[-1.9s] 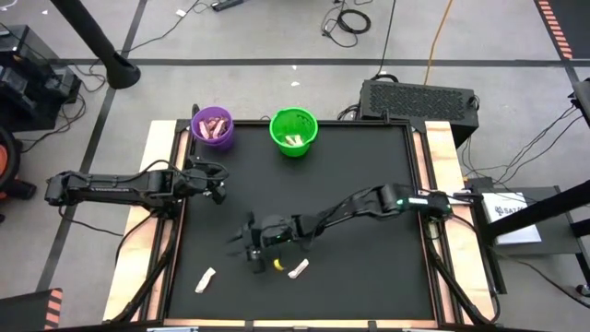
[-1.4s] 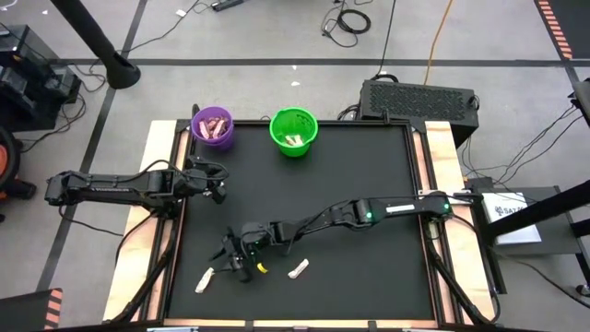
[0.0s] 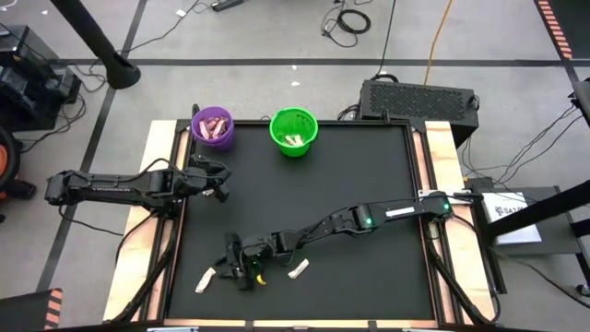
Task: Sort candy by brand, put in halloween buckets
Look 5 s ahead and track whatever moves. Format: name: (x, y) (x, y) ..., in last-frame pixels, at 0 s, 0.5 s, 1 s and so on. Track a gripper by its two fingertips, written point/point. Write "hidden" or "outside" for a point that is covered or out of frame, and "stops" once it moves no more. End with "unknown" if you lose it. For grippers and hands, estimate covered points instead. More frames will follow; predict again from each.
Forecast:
white wrapped candy: (206, 279) (206, 279) (206, 279) (206, 279) (206, 279) (205, 280) (205, 282) (205, 283) (210, 284) (215, 285) (219, 285)
left gripper: (221, 192)/(220, 179) (223, 214)/(227, 204) (224, 237)/(235, 228) (199, 248)/(214, 241) (194, 269)/(210, 260) (197, 277)/(211, 269) (199, 280)/(212, 274) (202, 283)/(212, 279) (207, 283)/(215, 279) (211, 283)/(219, 280) (216, 282)/(222, 279)
right gripper: (218, 276)/(212, 266) (219, 274)/(213, 264) (220, 273)/(215, 262) (229, 285)/(223, 273) stops

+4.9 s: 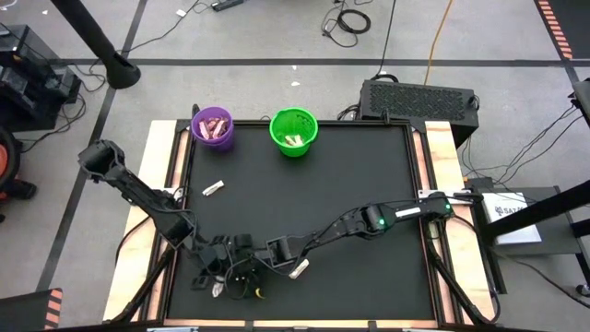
white wrapped candy: (218, 286) (223, 280) (233, 254) (237, 210) (239, 200) (240, 195) (242, 195) (244, 180) (266, 138) (295, 89) hidden
left gripper: (215, 283)/(221, 280) (219, 278)/(227, 276) (228, 248)/(234, 244) (230, 207)/(234, 202) (234, 197)/(237, 192) (235, 192)/(238, 187) (236, 191)/(239, 186) (236, 188)/(234, 175) (231, 187)/(225, 170) (223, 191)/(218, 174) (221, 196)/(219, 180)
right gripper: (226, 286)/(221, 274) (229, 285)/(225, 273) (251, 266)/(247, 252) (254, 255)/(252, 238) (240, 244)/(239, 227) (236, 225)/(239, 213) (239, 201)/(248, 196) (242, 186)/(250, 182) (263, 145)/(270, 142) (290, 103)/(298, 101) (284, 124)/(294, 120)

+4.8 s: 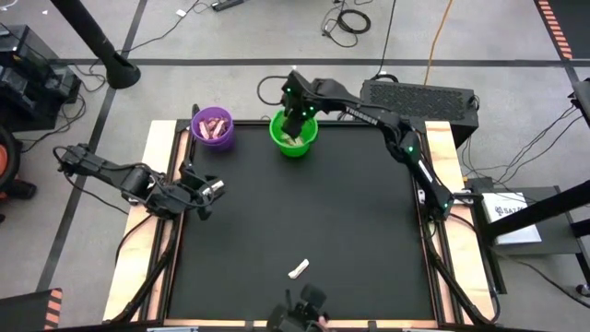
left gripper: (222, 195)/(218, 178) (220, 199)/(220, 183) (218, 205)/(222, 188) (217, 210)/(224, 196) (217, 211)/(224, 196) (218, 213)/(225, 198) stops
right gripper: (289, 114)/(299, 113) (278, 138)/(287, 131) (269, 224)/(267, 209) (289, 279)/(285, 265) (291, 279)/(294, 262) (293, 278)/(296, 262) (295, 275)/(296, 264) (296, 273)/(296, 265) stops

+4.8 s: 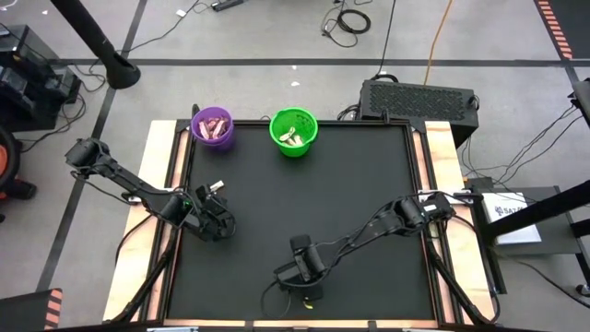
white wrapped candy: (213, 188) (213, 188) (213, 188) (213, 188) (213, 188) (213, 188) hidden hidden hidden hidden (238, 175)
left gripper: (219, 214)/(227, 200) (219, 214)/(227, 200) (219, 215)/(227, 201) (218, 221)/(226, 208) (216, 225)/(224, 212) (216, 220)/(224, 206) (214, 201)/(221, 188) (213, 195)/(219, 184) (213, 194)/(216, 185) (212, 192)/(214, 185) (230, 181)/(230, 176)
right gripper: (297, 271)/(296, 265) (296, 269)/(295, 262) (294, 259)/(293, 253) (290, 185)/(292, 179) (288, 133)/(293, 128) (285, 129)/(295, 122) (268, 174)/(274, 160) (269, 202)/(273, 188) (276, 224)/(279, 210) (282, 246)/(284, 233) (287, 256)/(289, 242)

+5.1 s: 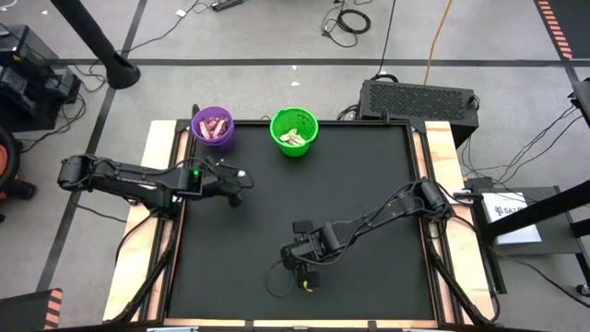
white wrapped candy: (238, 175) (265, 143) (295, 125) (297, 119) (295, 138) stops
left gripper: (235, 179)/(234, 173) (265, 148)/(262, 143) (295, 129)/(293, 123) (298, 125)/(295, 118) (297, 130)/(290, 113) (271, 137)/(268, 119) (245, 175)/(242, 162) (243, 183)/(241, 171) (241, 191)/(240, 180) (239, 189)/(237, 178) (234, 186)/(232, 175)
right gripper: (289, 257)/(290, 243) (288, 249)/(295, 238) (289, 249)/(296, 238) (290, 253)/(298, 241) (289, 251)/(297, 239) (297, 242)/(302, 228) (312, 228)/(313, 215) (326, 214)/(327, 206) (341, 200)/(341, 196) (348, 192)/(348, 190) (354, 189)/(354, 187)

